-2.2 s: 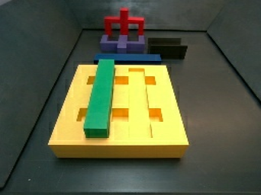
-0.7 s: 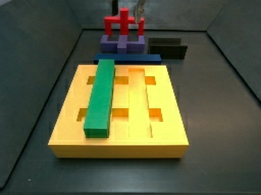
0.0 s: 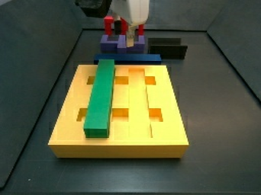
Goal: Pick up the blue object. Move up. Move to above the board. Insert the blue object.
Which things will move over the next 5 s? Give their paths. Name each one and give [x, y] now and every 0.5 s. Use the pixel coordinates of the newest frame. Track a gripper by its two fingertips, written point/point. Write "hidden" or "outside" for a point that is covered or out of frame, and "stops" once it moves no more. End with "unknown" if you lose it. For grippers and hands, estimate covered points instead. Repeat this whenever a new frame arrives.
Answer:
robot gripper: [118, 34]/[130, 47] [120, 41]/[128, 54] [120, 48]/[123, 61] [119, 54]/[119, 66] [118, 57]/[118, 66] [117, 58]/[118, 65] [117, 58]/[117, 65] outside outside outside outside

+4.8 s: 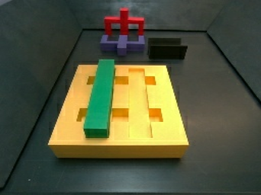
long blue rectangular bar: hidden hidden hidden hidden hidden hidden [125, 25] [138, 58] [140, 78] [138, 91] [140, 94]
robot gripper: outside outside outside outside outside outside [111, 23]/[145, 24] [123, 59]/[154, 59] [127, 79]/[154, 80] [125, 92]/[151, 92] [127, 97]/[153, 97]

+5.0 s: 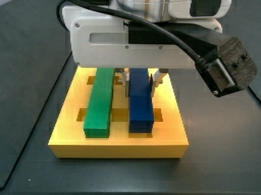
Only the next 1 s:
long blue rectangular bar: [140, 94] [139, 99] [141, 100]
robot gripper: [127, 97]/[153, 97] [126, 101]/[150, 101] [129, 104]/[153, 104]

